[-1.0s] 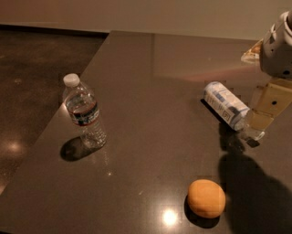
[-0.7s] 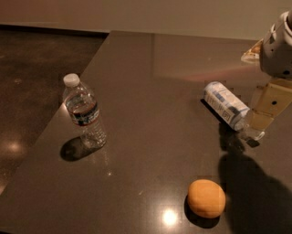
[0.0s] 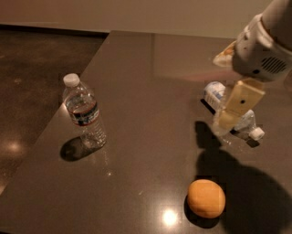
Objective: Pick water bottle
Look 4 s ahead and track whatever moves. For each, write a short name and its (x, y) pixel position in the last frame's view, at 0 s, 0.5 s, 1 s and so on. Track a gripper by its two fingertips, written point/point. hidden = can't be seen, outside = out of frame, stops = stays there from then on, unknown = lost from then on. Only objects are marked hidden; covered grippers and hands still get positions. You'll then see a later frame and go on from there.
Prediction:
clear water bottle with dark red-edged label: (85, 113) (85, 113) (85, 113) (85, 113) (85, 113) (85, 113) (84, 112) (91, 94) (101, 68)
robot gripper: (219, 132)/(214, 62) (185, 140)/(182, 71) (146, 144)/(146, 75) (110, 141)/(116, 75) (83, 139)/(95, 75) (73, 134)/(86, 82) (69, 118)/(79, 95) (74, 99)/(84, 77) (86, 72)/(95, 50)

